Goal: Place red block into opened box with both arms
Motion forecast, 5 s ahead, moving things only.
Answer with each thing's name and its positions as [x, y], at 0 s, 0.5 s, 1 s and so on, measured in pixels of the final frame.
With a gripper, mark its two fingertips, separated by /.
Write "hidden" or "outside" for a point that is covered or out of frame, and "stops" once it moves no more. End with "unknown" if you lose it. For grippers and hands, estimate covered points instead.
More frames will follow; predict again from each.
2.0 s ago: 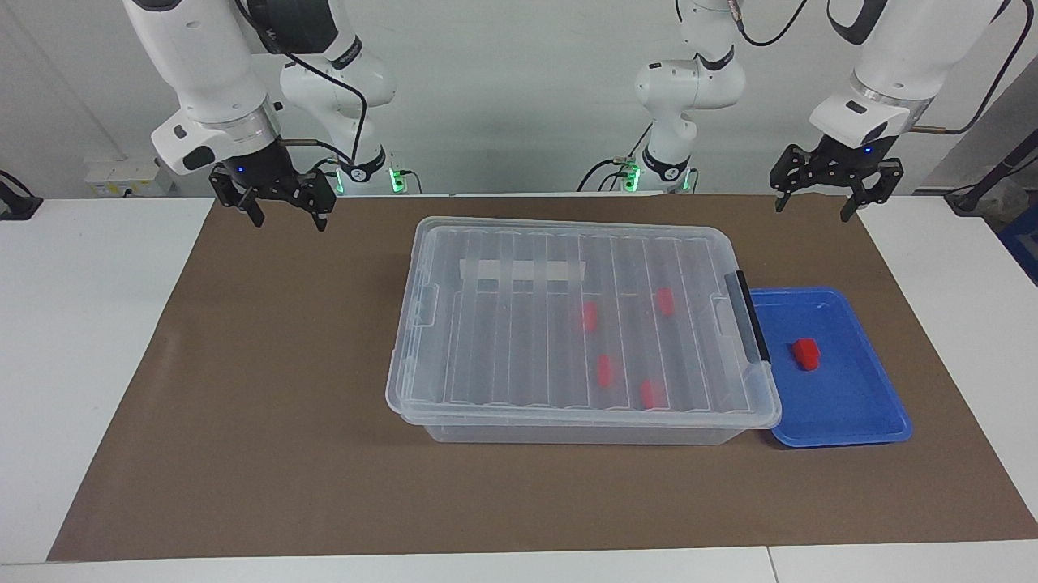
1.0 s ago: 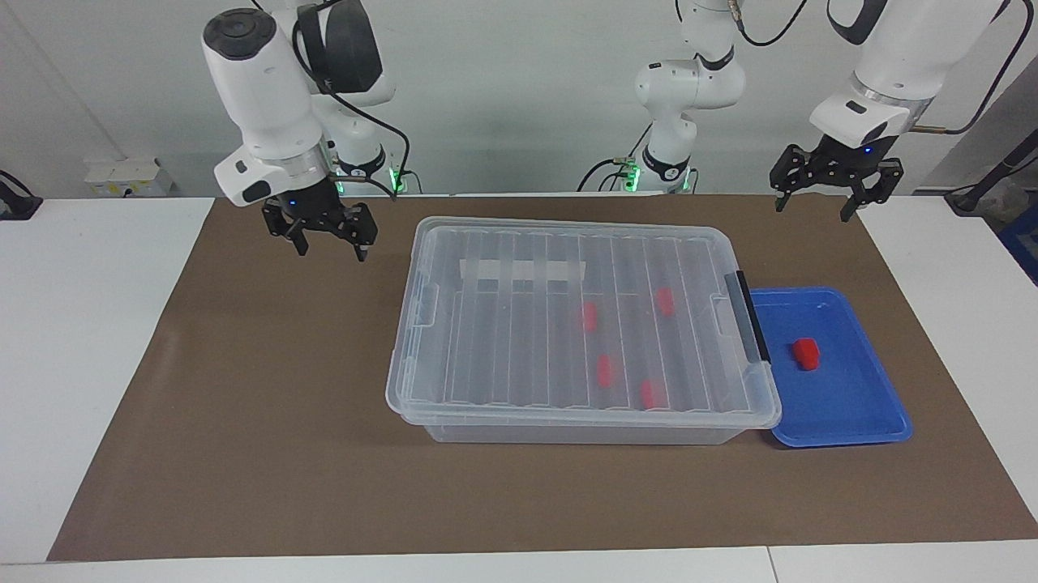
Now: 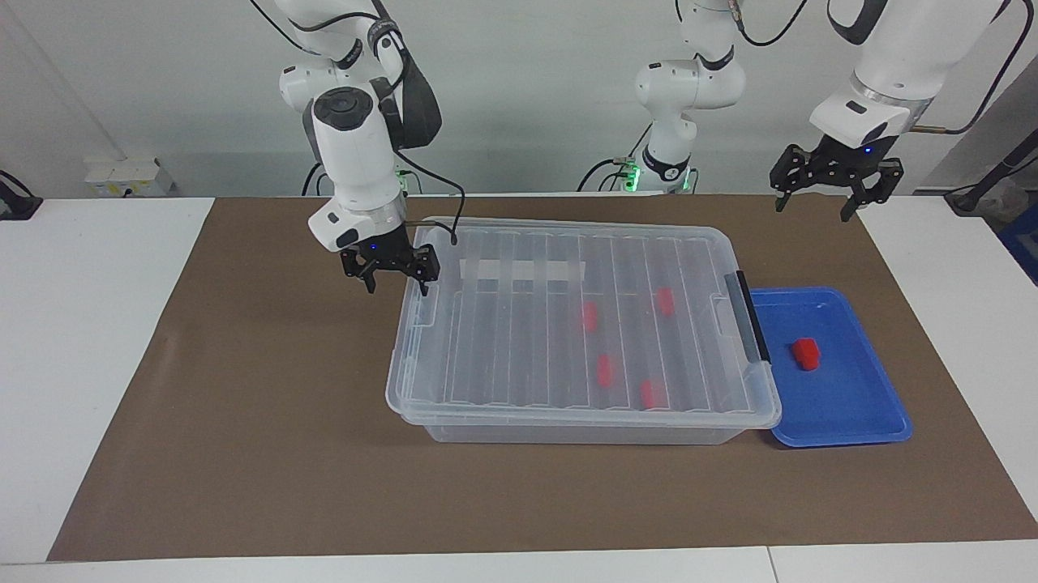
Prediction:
clear plastic lid: [577, 319] [570, 319] [532, 317] [491, 316] [455, 314] [442, 314] stops
robot's left gripper: [783, 207]/[844, 216] [784, 207]/[846, 216] [791, 207]/[852, 215] [838, 211]/[898, 214] [840, 254]/[894, 254] [810, 298]/[858, 296] [798, 324]/[844, 322] [796, 338]/[839, 335] [791, 346]/[835, 344] [793, 351]/[830, 349] [798, 354]/[818, 354]
robot's right gripper: [374, 290]/[423, 292] [362, 293]/[410, 295] [326, 293]/[374, 294] [288, 294]/[339, 291] [257, 297]/[308, 290] [246, 298]/[297, 289] [242, 287]/[296, 283] [261, 249]/[316, 257] [245, 219]/[300, 230] [238, 215]/[294, 225] [237, 215]/[293, 225]

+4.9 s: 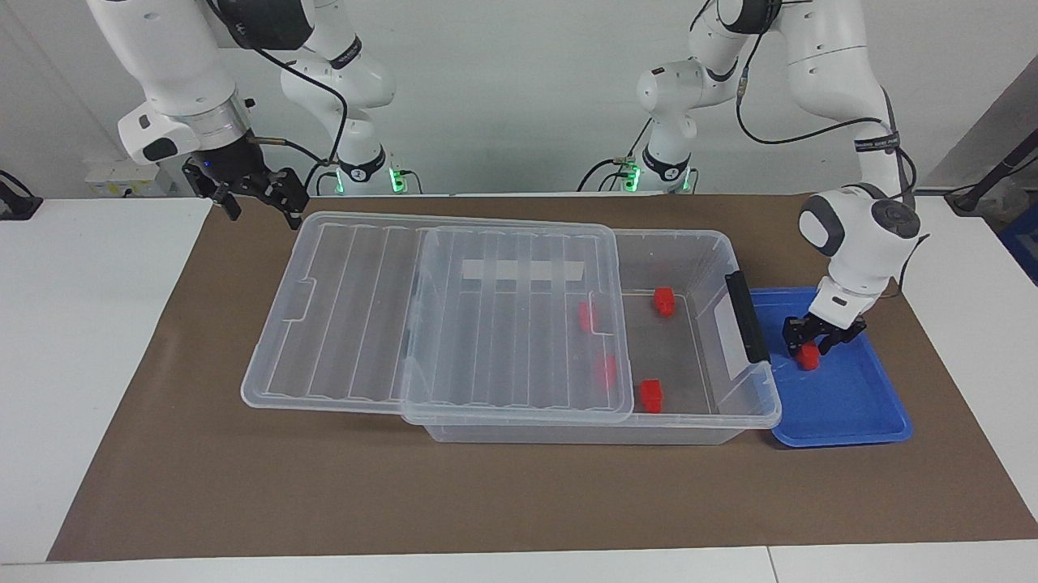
red block: [806, 353] [808, 350] [820, 311] [766, 283] [704, 308] [668, 327] [663, 341] [658, 351] stops
robot's left gripper: [795, 354]/[824, 352] [799, 351]/[815, 351] [810, 308]/[827, 309] [747, 274]/[764, 272] [669, 300]/[686, 297] [657, 325]/[673, 323] [651, 343]/[666, 340] [646, 353]/[661, 351] stops
robot's right gripper: [238, 216]/[294, 225] [234, 215]/[290, 224] [234, 215]/[290, 224] [232, 214]/[288, 224] [230, 215]/[285, 225] [229, 217]/[284, 227] [232, 239]/[249, 243] [236, 277]/[236, 277] [247, 290]/[247, 290] [251, 294]/[251, 294] [255, 294]/[256, 294]

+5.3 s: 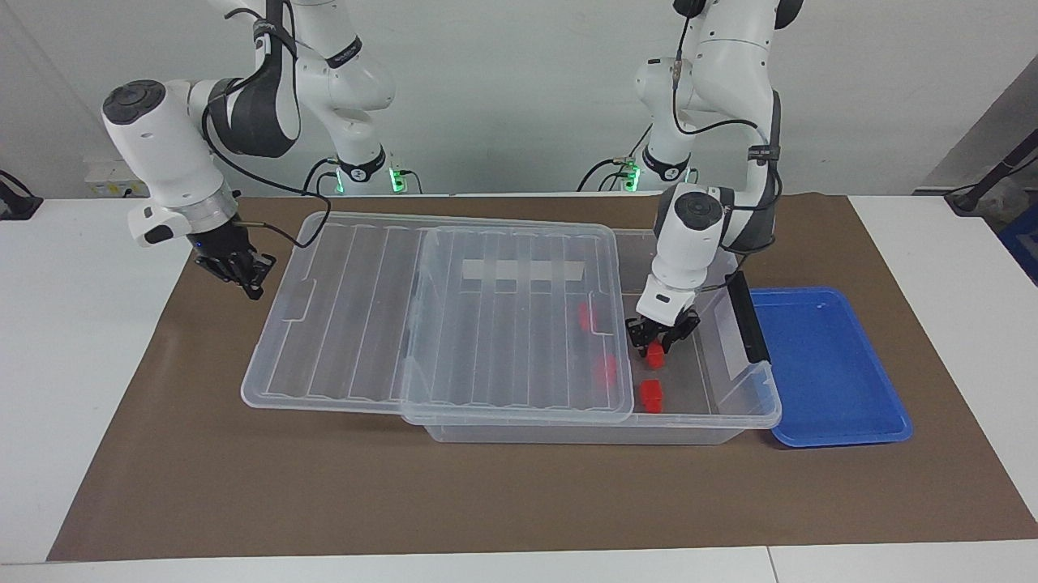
clear plastic lid: [441, 314] [442, 314] [464, 315] [521, 316] [553, 318] [574, 319] stops
robot's left gripper: [643, 355]/[664, 352] [659, 337]/[681, 332] [718, 288]/[758, 281] [823, 230]/[879, 230] [808, 233]/[864, 234] [807, 233]/[864, 234] [797, 233]/[854, 236] stops
robot's right gripper: [257, 296]/[258, 296] [260, 297]/[261, 297] [290, 298]/[291, 298] [351, 292]/[351, 292] [382, 286]/[383, 286] [400, 281]/[401, 281] [401, 281]/[402, 281] [404, 280]/[404, 280] [367, 269]/[369, 269] [288, 253]/[334, 256] [251, 233]/[308, 239]

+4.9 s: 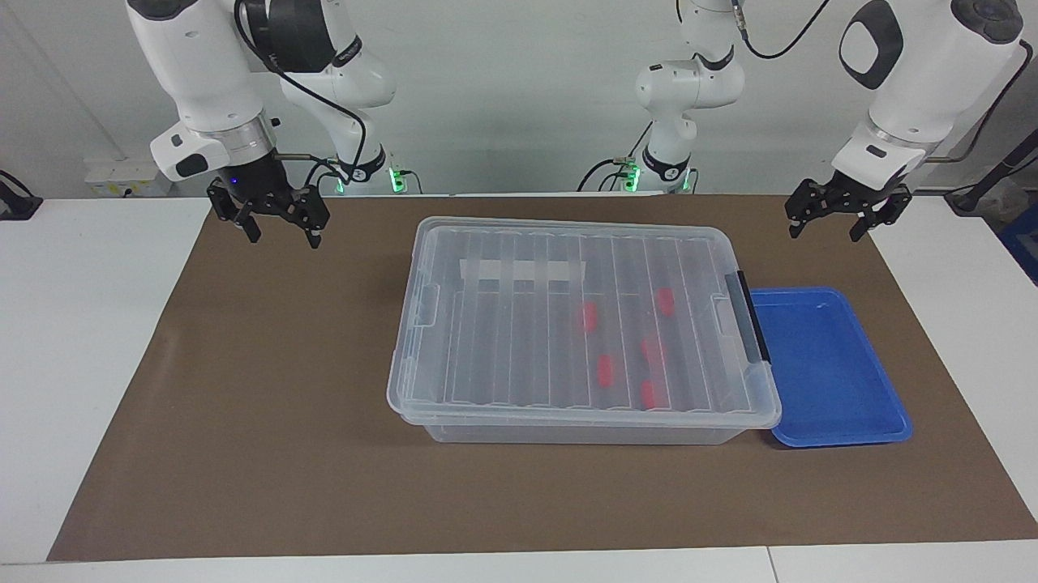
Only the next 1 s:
robot's right gripper: [258, 238]/[314, 243] [233, 223]/[290, 231] [223, 222]/[280, 232]

